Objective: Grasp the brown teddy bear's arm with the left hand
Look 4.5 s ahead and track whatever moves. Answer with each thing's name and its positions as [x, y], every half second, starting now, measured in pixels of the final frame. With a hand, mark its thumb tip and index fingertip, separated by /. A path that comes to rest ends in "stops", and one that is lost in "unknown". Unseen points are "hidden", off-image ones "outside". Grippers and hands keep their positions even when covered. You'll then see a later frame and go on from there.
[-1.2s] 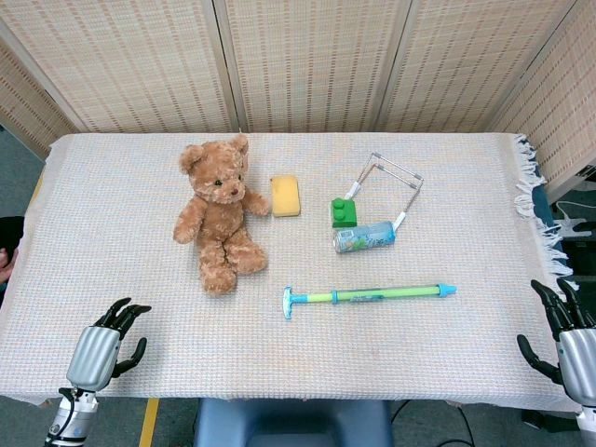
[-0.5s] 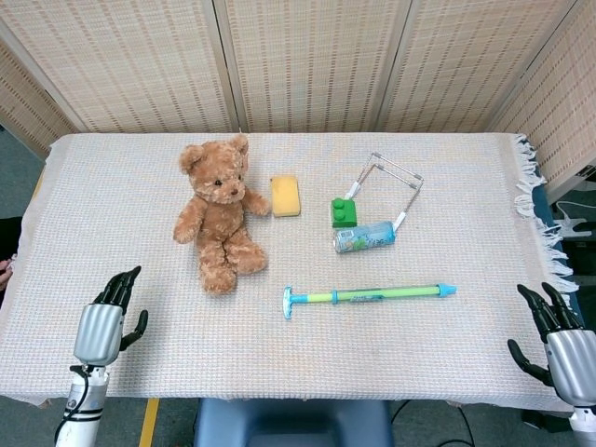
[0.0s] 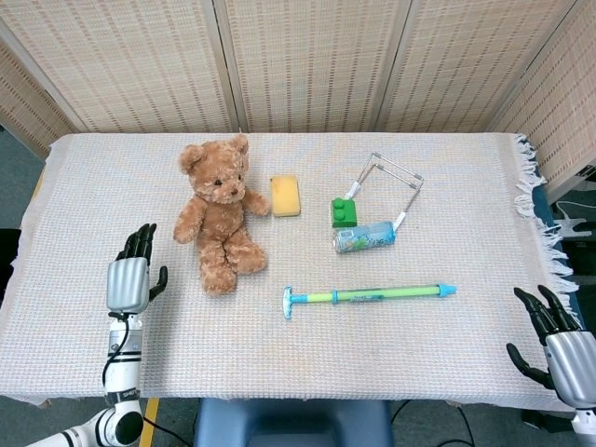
left robot hand: [164, 267]/[155, 224] [188, 254]/[178, 211] [197, 249]/[181, 206] [203, 244]/[184, 204] [199, 237]/[184, 203] [202, 237]/[189, 207] [203, 240]/[193, 213] [204, 241]/[194, 215] [205, 243]/[196, 217] [208, 247]/[199, 222]

